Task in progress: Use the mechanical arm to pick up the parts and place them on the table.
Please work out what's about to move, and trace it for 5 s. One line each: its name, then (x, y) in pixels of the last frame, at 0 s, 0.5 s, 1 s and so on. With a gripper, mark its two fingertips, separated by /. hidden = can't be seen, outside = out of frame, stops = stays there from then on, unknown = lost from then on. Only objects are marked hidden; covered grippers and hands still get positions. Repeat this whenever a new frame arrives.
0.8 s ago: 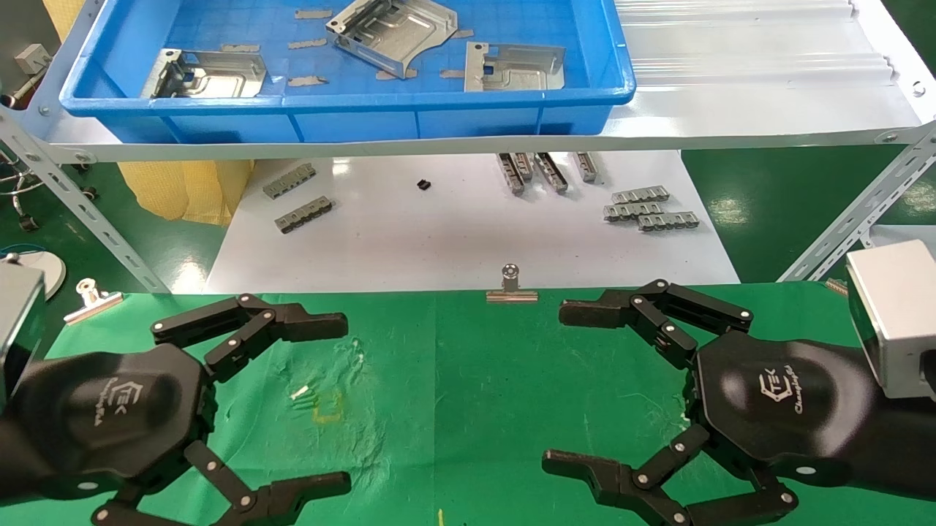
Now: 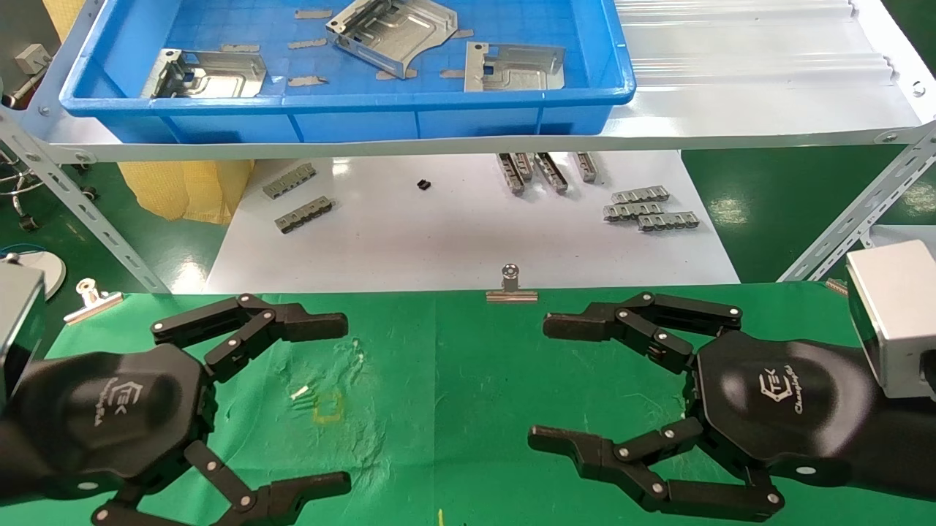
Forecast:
stamped silver metal bracket: (392, 31) (392, 31) (392, 31) (392, 31) (392, 31) (392, 31) (393, 32) (376, 61) (354, 98) (335, 168) (329, 371)
left gripper: (347, 324)/(350, 482) (347, 324)/(350, 482) (380, 183)/(374, 268) (414, 42)/(398, 54) (405, 20)/(393, 34) (398, 28)/(385, 41) (386, 22)/(377, 34) (374, 33)/(372, 44) (362, 48)/(367, 58) (350, 102)/(359, 114) (339, 313)/(340, 334)
right gripper: (544, 326)/(529, 437) (529, 352)/(522, 400) (528, 361)/(524, 391) (526, 370)/(525, 381) (526, 370)/(525, 381) (526, 361)/(524, 389) (539, 334)/(526, 424) (547, 324)/(531, 440) (554, 318)/(538, 452) (560, 313)/(543, 462) (560, 313)/(543, 462)

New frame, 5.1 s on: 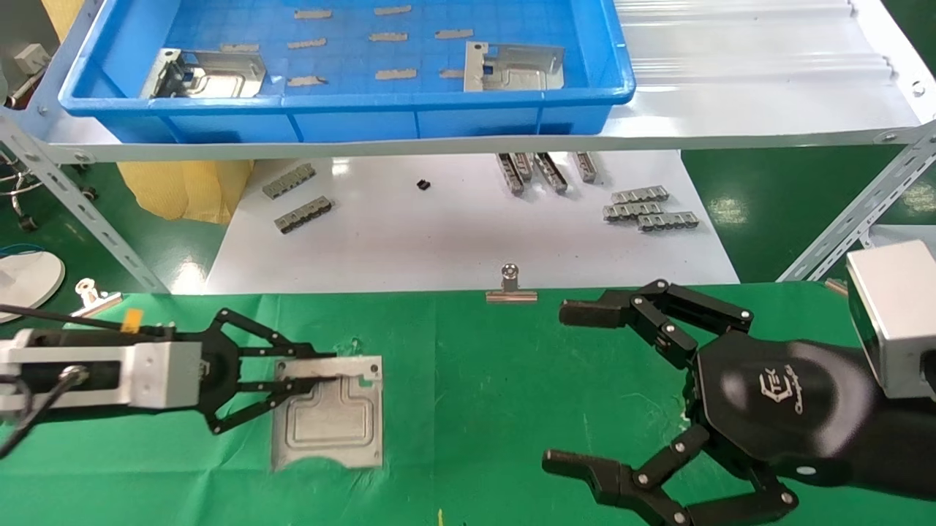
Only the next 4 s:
left gripper: (336, 355)/(336, 378) (338, 367)/(338, 389) (335, 349)/(335, 376) (329, 338)/(339, 394) (327, 322)/(341, 395) (326, 305)/(344, 393) (333, 294)/(350, 393) (339, 298)/(351, 418) (346, 322)/(350, 475)

